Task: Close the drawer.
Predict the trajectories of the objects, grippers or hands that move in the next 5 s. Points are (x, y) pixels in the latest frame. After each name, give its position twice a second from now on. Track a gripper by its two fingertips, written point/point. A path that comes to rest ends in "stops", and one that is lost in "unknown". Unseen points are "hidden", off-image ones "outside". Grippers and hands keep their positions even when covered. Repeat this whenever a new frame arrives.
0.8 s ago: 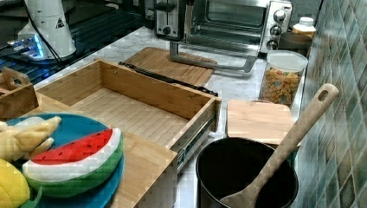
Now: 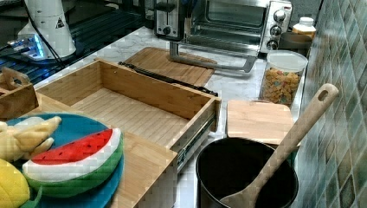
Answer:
wooden drawer with black handle: (126, 112) (126, 112) (126, 112) (126, 112) (126, 112) (123, 115) (108, 127) (93, 140) (80, 150) (72, 156) (64, 163)
black robot gripper: (187, 17)/(190, 17) (188, 33)/(191, 34) (188, 51)/(192, 51) (189, 70)/(192, 70) (179, 78)/(182, 79) (166, 84)/(170, 86) (154, 95)/(158, 96) (142, 106)/(146, 107) (131, 114)/(135, 115) (121, 118)/(125, 119) (111, 122)/(115, 124)

